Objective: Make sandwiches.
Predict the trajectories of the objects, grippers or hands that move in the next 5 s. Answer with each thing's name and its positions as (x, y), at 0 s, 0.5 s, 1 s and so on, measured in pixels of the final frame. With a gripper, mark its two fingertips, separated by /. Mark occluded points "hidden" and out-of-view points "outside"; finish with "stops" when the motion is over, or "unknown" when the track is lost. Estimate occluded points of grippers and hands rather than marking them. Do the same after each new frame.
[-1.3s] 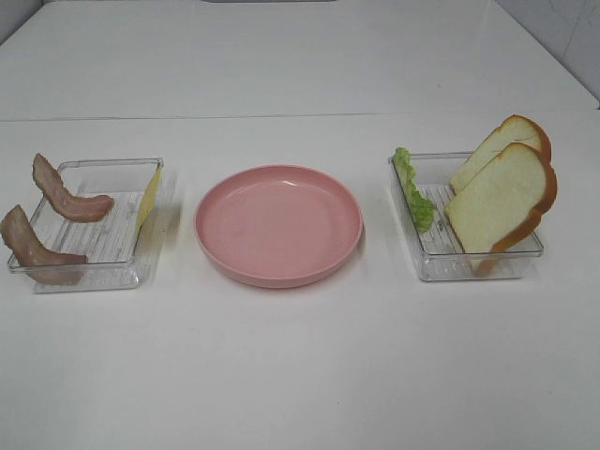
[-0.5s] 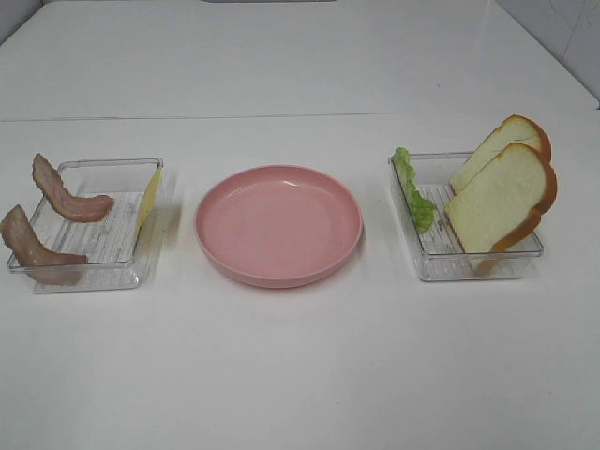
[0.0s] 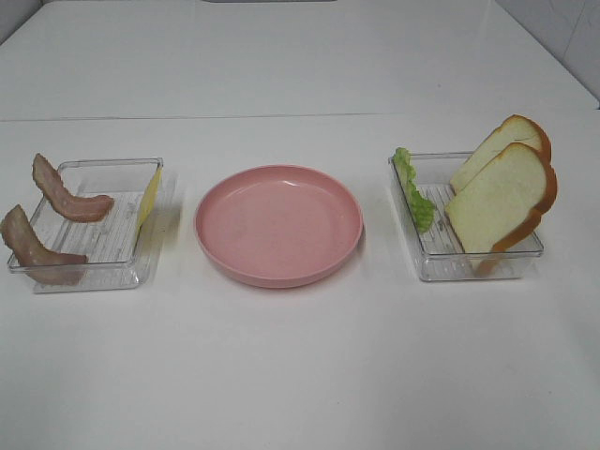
white bread slice: (501, 204) (501, 204) (501, 204) (499, 204) (493, 204) (484, 202) (425, 167) (366, 133) (294, 168) (284, 189) (278, 201)
right gripper: outside outside outside (474, 193)/(549, 204) (484, 195)/(538, 197) (489, 195)/(523, 188) (433, 160)/(468, 157) (377, 125)/(412, 127) (302, 159)/(335, 164) (290, 180)/(324, 186) (281, 189)/(318, 200)

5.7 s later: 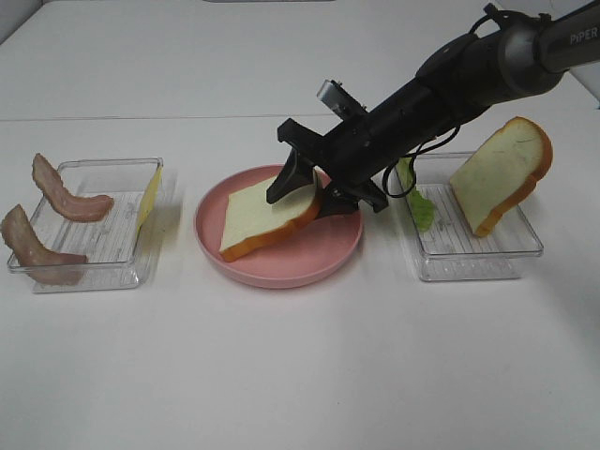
white bread slice: (271, 217) (279, 222) (284, 226) stops
green lettuce leaf: (413, 191) (413, 191) (413, 191) (413, 191) (413, 191) (413, 191) (413, 191) (413, 191) (368, 170) (300, 137) (263, 146)
right gripper: (269, 202)/(311, 218) (284, 188)/(327, 204) (299, 163)/(351, 179) (316, 126)/(389, 141) (352, 148)/(424, 154) (378, 170)/(447, 170) (378, 183)/(424, 185) (399, 185)/(406, 182) (358, 161)/(364, 160) (295, 126)/(302, 127) (263, 133)/(269, 135)

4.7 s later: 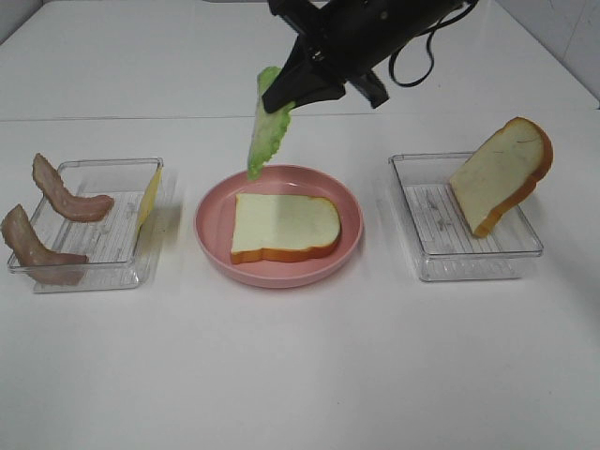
green lettuce leaf: (268, 122) (258, 167) (252, 206) (271, 210) (278, 218) stops
right gripper: (266, 110)/(273, 112) (260, 153)/(266, 156) (260, 193)/(266, 196) (287, 203)/(293, 205) (287, 202)/(313, 208) (307, 173)/(363, 179) (359, 122)/(428, 124) outside outside outside outside

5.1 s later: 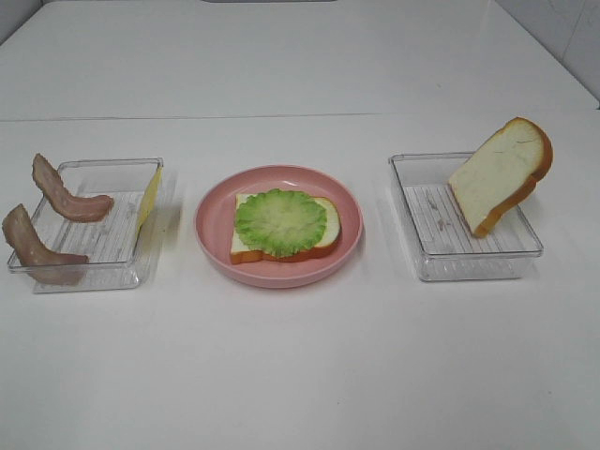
left gripper: outside outside outside outside outside (0, 223)/(21, 225) (0, 231)/(39, 233) (0, 238)/(42, 239) (0, 242)/(34, 243) (0, 240)/(27, 240) (5, 238)/(19, 238)

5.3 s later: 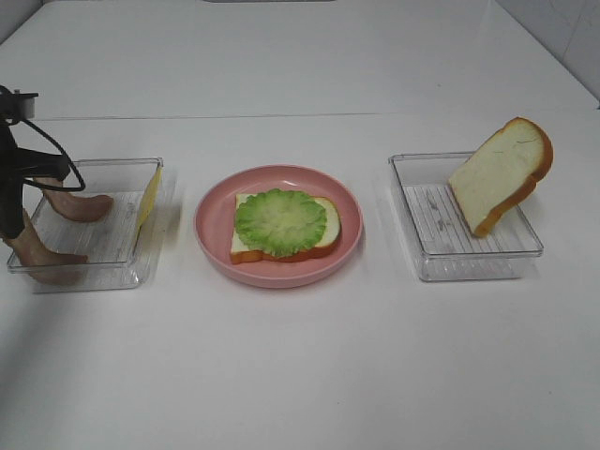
bacon strip: (37, 252) (37, 215) (64, 136) (200, 108) (289, 152) (343, 183) (317, 194) (297, 196) (290, 207) (288, 209) (284, 210)
left gripper: (8, 238)/(15, 238) (4, 199)/(10, 198) (36, 118)/(39, 116) (173, 95)/(181, 90) (281, 140)/(288, 136) (333, 170)/(340, 167) (300, 178)/(307, 176) (268, 180)/(273, 179) (261, 197)/(266, 196) (253, 198)/(271, 199) (215, 175)/(293, 189)

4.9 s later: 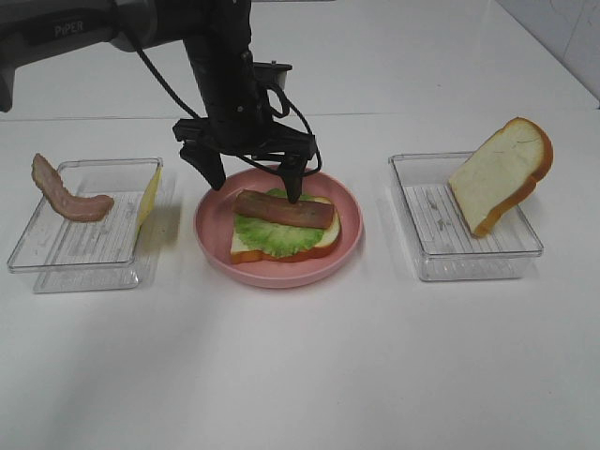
bacon strip: (67, 197) (67, 197) (67, 197) (67, 197) (67, 197) (67, 197) (67, 197) (67, 197) (67, 197) (73, 171) (84, 97)
left gripper: (217, 189)/(293, 202) (175, 100)/(261, 116) (48, 89)/(130, 103) (0, 128)/(53, 133) (0, 178)/(71, 180) (1, 182)/(70, 182) (14, 179)/(58, 179) (22, 182)/(52, 182) (37, 182)/(43, 181) (47, 155)/(54, 154) (58, 82)/(66, 80)

